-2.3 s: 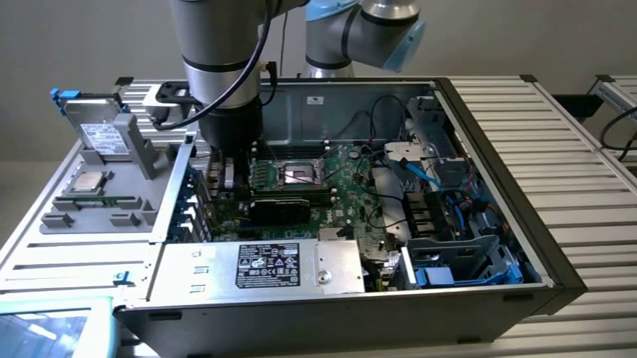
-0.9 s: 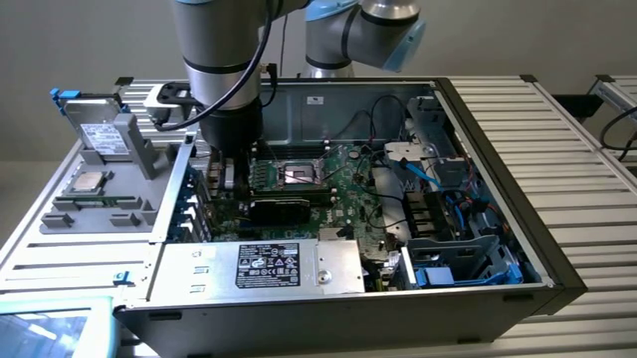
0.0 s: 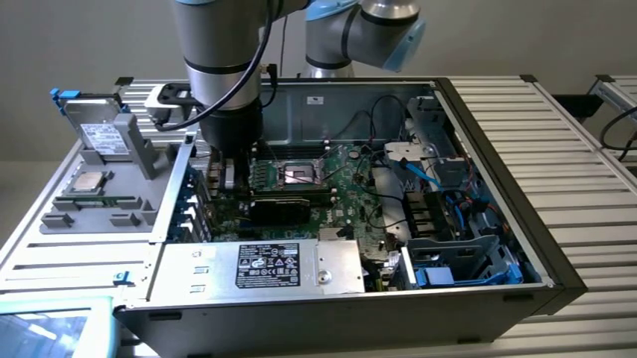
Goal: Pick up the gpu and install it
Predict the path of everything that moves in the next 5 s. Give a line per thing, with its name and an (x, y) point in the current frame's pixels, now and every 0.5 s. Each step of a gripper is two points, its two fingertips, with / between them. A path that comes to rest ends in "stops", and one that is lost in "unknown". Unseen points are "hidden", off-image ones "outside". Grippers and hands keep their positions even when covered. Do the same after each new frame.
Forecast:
gripper: (243, 197)/(243, 199) (243, 196)/(243, 198) (242, 188)/(242, 190) (255, 188)/(254, 190) (270, 188)/(270, 190) (285, 187)/(285, 189) (292, 187)/(291, 190) (292, 192)/(292, 194) (292, 195)/(292, 197) stops

